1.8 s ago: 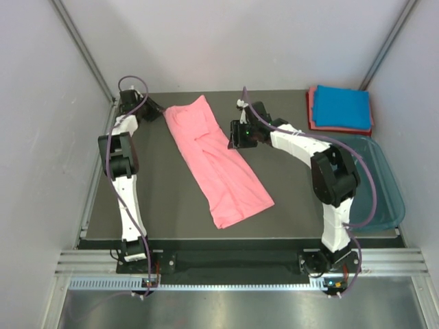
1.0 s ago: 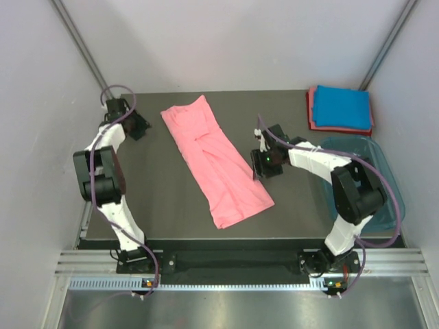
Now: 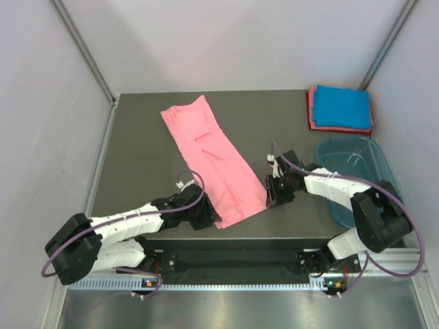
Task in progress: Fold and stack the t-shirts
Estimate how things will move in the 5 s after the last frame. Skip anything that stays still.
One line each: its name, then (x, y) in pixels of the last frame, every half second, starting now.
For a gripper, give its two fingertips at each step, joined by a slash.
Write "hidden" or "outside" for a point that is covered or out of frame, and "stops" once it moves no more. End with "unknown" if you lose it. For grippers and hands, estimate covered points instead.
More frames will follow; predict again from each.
pink t-shirt: (217, 163) (217, 163) (217, 164) (216, 169) (217, 175) (217, 175) (217, 175) (218, 177) (216, 173) (213, 164) (210, 156)
robot's left gripper: (212, 224)/(220, 219) (215, 222)/(222, 217) (218, 223)/(218, 223) (215, 232)/(215, 232) (209, 246)/(217, 242) (210, 246)/(217, 242) (210, 243)/(216, 240) (213, 243)/(213, 243) (213, 243)/(213, 243) (202, 212)/(202, 212) (192, 173)/(192, 173)
robot's right gripper: (267, 205)/(274, 204) (267, 203)/(275, 202) (273, 204)/(273, 204) (267, 217)/(267, 217) (270, 221)/(270, 221) (271, 223)/(271, 223) (271, 222)/(271, 222) (272, 223)/(272, 223) (270, 222)/(270, 222) (259, 187)/(259, 187) (241, 147)/(241, 147)

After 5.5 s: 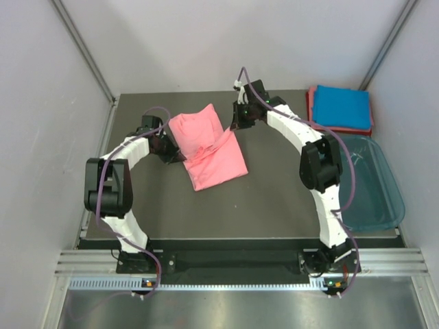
robot's left gripper: (185, 159)/(185, 159) (182, 155)/(183, 155) (177, 148)/(181, 146) (207, 162)/(207, 162) (208, 141)/(209, 141) (181, 146)/(186, 145) (176, 157)/(184, 156) (176, 159)/(184, 159) (178, 154)/(185, 154) (180, 151)/(185, 151) (178, 149)/(178, 149)
robot's right gripper: (231, 129)/(231, 129) (230, 131)/(230, 131) (231, 132)/(237, 132) (241, 138)/(243, 139) (251, 133)/(253, 133) (243, 132)/(247, 132) (238, 131)/(243, 127) (240, 146)/(241, 136) (230, 146)/(229, 134) (228, 140)/(228, 132) (225, 132)/(225, 132)

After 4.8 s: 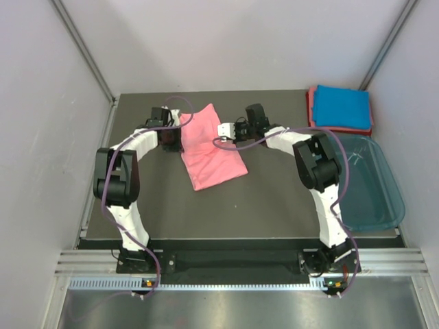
pink t-shirt: (208, 147) (205, 146) (205, 146) (205, 146) (205, 146) (205, 146) (207, 149) (209, 151) (210, 152) (212, 157) (220, 171)
robot's left gripper: (183, 151)/(183, 151) (174, 150)/(174, 150) (164, 141)/(171, 139) (180, 175)/(188, 172) (189, 186)/(197, 182) (189, 184)/(193, 182) (183, 182)/(183, 182) (185, 195)/(190, 192) (191, 192)/(197, 189) (189, 197)/(189, 197) (188, 215)/(192, 213)
robot's right gripper: (226, 134)/(226, 134) (224, 131)/(224, 131) (226, 132)/(229, 123) (233, 136)/(240, 132) (241, 170)/(248, 169) (239, 172)/(243, 171) (245, 178)/(245, 178) (246, 182)/(246, 182) (246, 181)/(246, 181) (249, 184)/(249, 184) (256, 205)/(257, 205)

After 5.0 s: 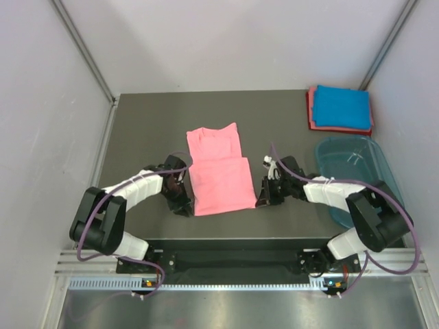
robot's left gripper: (188, 215)/(191, 214) (201, 188)/(205, 185) (195, 196)/(200, 193) (194, 217)/(203, 211) (198, 218)/(206, 211) (200, 215)/(200, 215) (194, 220)/(194, 220) (191, 223)/(196, 219) (193, 221)/(193, 221) (193, 218)/(193, 218) (192, 200)/(192, 200)
robot's right gripper: (256, 205)/(257, 205) (251, 187)/(254, 187) (248, 174)/(251, 174) (257, 203)/(267, 203) (255, 204)/(263, 204) (256, 209)/(256, 209) (257, 208)/(259, 207) (248, 214)/(257, 213) (247, 212)/(250, 212) (251, 214)/(251, 214) (252, 201)/(252, 201)

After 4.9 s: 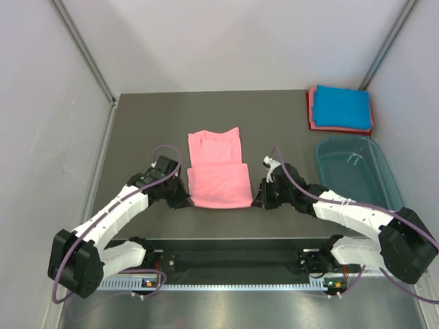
pink t-shirt: (218, 169) (217, 159) (218, 152) (217, 143) (217, 143) (217, 143) stops
robot's left gripper: (192, 204)/(192, 204) (189, 172)/(189, 172) (193, 137)/(193, 137) (195, 124)/(195, 124) (190, 122)/(191, 120) (205, 147)/(206, 146) (198, 147)/(202, 145) (188, 126)/(193, 124) (196, 125)/(196, 125) (185, 128)/(185, 128) (174, 126)/(177, 124)
robot's right gripper: (252, 204)/(252, 204) (246, 173)/(246, 173) (246, 136)/(246, 136) (239, 121)/(239, 121) (241, 120)/(247, 121) (237, 138)/(239, 139) (241, 159)/(246, 159) (240, 157)/(246, 158) (240, 158)/(241, 158) (243, 161)/(243, 161) (244, 157)/(249, 158)

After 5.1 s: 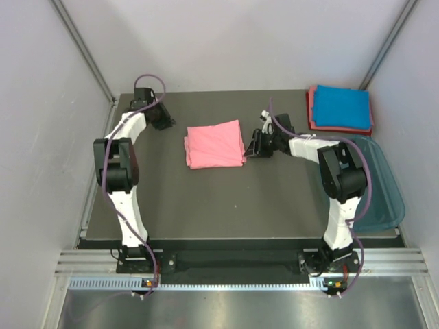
robot's left gripper: (173, 125)/(176, 123) (196, 159)/(199, 157) (195, 160)/(198, 157) (190, 138)/(194, 134) (172, 143)/(177, 138) (178, 166)/(185, 160) (185, 170)/(190, 165) (189, 166)/(189, 166) (184, 170)/(189, 166) (185, 168)/(191, 163) (190, 165)/(190, 165)
robot's right gripper: (245, 155)/(250, 156) (232, 139)/(235, 139) (231, 138)/(235, 139) (235, 145)/(239, 146) (239, 153)/(245, 153) (240, 153)/(252, 154) (235, 157)/(245, 158) (242, 168)/(242, 168) (247, 184)/(249, 185) (237, 154)/(246, 154) (242, 158)/(242, 158)

